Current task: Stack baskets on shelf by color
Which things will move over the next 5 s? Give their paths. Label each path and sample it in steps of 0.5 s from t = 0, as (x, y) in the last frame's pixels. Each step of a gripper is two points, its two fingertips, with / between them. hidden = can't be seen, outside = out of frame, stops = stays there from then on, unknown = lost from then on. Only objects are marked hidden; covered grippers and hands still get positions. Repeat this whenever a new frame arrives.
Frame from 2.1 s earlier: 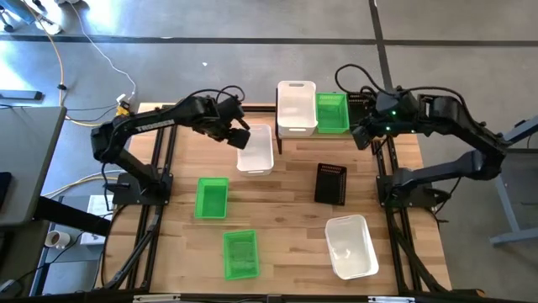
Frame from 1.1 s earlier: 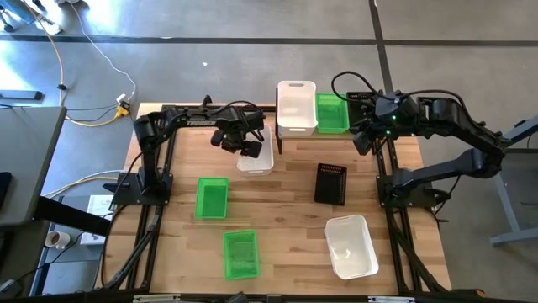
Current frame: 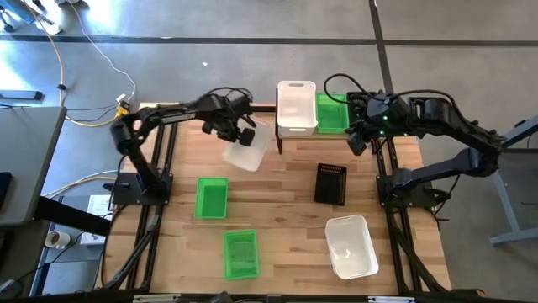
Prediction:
white plastic basket: (250, 144) (242, 114) (249, 93) (263, 86) (276, 80) (290, 74) (284, 77) (291, 89) (292, 96) (294, 100) (297, 99)
robot's left gripper: (233, 140)/(233, 140) (227, 115)/(227, 115) (237, 94)/(237, 94) (242, 77)/(242, 77) (257, 76)/(257, 76) (274, 84)/(274, 84) (267, 88)/(267, 88) (275, 98)/(275, 98) stops
robot's right gripper: (345, 131)/(348, 128) (342, 133)/(345, 129) (342, 133)/(345, 129) (345, 128)/(348, 125) (351, 127)/(354, 124) (354, 128)/(357, 124) (354, 127)/(357, 124) (354, 125)/(357, 122) (327, 99)/(330, 96) (308, 97)/(315, 94) (311, 99)/(318, 96)

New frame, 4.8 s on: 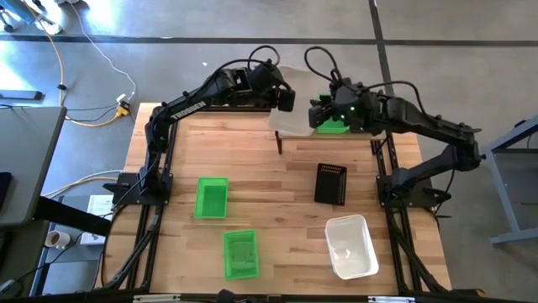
white plastic basket: (295, 100) (300, 96) (305, 92) (308, 88) (310, 84) (311, 81) (305, 85) (300, 89) (300, 93) stops
robot's left gripper: (276, 97)/(276, 97) (277, 95)/(277, 95) (280, 95)/(284, 97) (283, 92)/(290, 97) (281, 90)/(287, 97) (266, 88)/(272, 96) (245, 78)/(251, 87) (231, 71)/(238, 81) (223, 67)/(230, 76) stops
robot's right gripper: (311, 100)/(318, 97) (316, 98)/(318, 97) (322, 87)/(322, 86) (327, 83)/(328, 83) (332, 77)/(332, 77) (332, 71)/(332, 71) (326, 68)/(326, 68) (319, 85)/(319, 85) (320, 89)/(320, 89) stops

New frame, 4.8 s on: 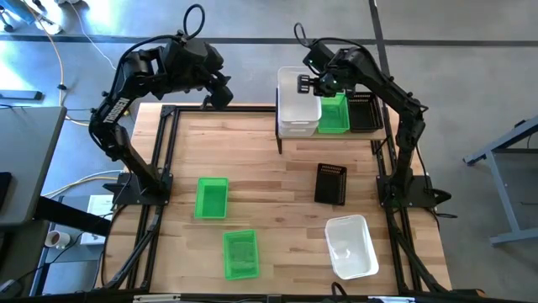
robot's right gripper: (318, 93)/(318, 93) (317, 93)/(317, 93) (315, 92)/(319, 92) (316, 89)/(321, 89) (316, 89)/(320, 89) (317, 85)/(317, 85) (317, 82)/(317, 82) (323, 88)/(323, 88) (319, 90)/(319, 90) (316, 86)/(316, 86) (312, 86)/(315, 86)

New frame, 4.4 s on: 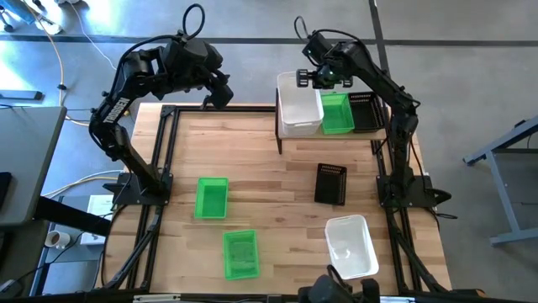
robot's left gripper: (220, 66)/(228, 75) (220, 66)/(228, 75) (220, 66)/(228, 75) (218, 69)/(226, 78) (219, 88)/(227, 96) (220, 101)/(228, 109) (214, 109)/(222, 116) (210, 109)/(216, 117) (211, 108)/(218, 115) (212, 110)/(219, 117) (213, 117)/(219, 124)
robot's right gripper: (316, 87)/(316, 87) (313, 86)/(314, 86) (312, 88)/(318, 88) (322, 87)/(328, 85) (327, 84)/(332, 81) (336, 77)/(342, 74) (333, 79)/(339, 76) (325, 87)/(331, 83) (343, 106)/(349, 101) (332, 111)/(337, 109) (320, 118)/(325, 116)

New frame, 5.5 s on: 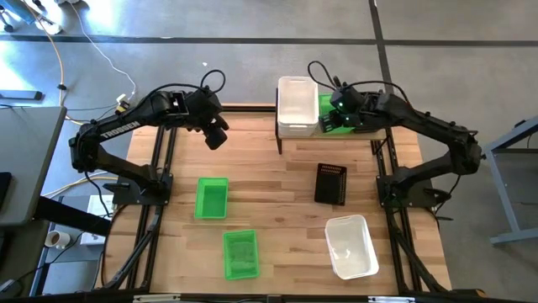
robot's left gripper: (213, 118)/(219, 126) (213, 118)/(218, 126) (213, 118)/(218, 126) (213, 119)/(218, 127) (213, 119)/(218, 127) (216, 136)/(220, 144) (212, 166)/(215, 174) (205, 185)/(210, 192) (194, 183)/(203, 188) (193, 192)/(202, 195) (197, 197)/(204, 198)
robot's right gripper: (330, 117)/(335, 115) (334, 125)/(340, 123) (327, 131)/(333, 129) (325, 130)/(331, 128) (328, 132)/(334, 129) (326, 162)/(331, 158) (328, 188)/(332, 183) (323, 207)/(327, 202) (318, 203)/(322, 198) (317, 201)/(321, 195) (313, 190)/(317, 186)

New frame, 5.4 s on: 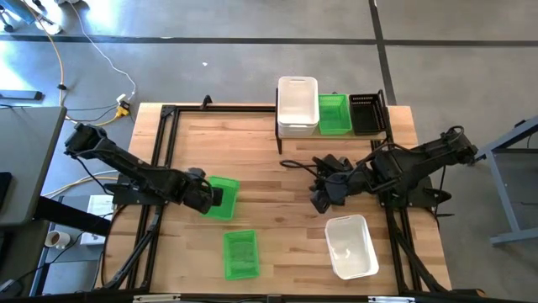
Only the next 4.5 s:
green plastic basket: (220, 198) (237, 191) (246, 174) (248, 164) (252, 173) (256, 179) (261, 180) (266, 178) (267, 180) (269, 189)
robot's left gripper: (209, 194)/(210, 194) (227, 185)/(227, 185) (237, 164)/(237, 164) (237, 152)/(237, 152) (241, 166)/(241, 166) (243, 175)/(243, 175) (249, 176)/(249, 176) (253, 175)/(253, 175) (253, 177)/(255, 177) (250, 176)/(256, 180)
robot's right gripper: (309, 188)/(313, 183) (297, 194)/(299, 188) (284, 180)/(287, 171) (272, 176)/(276, 168) (262, 198)/(262, 187) (265, 207)/(265, 197) (262, 208)/(261, 198) (266, 202)/(266, 195) (266, 201)/(266, 201) (272, 208)/(272, 208)

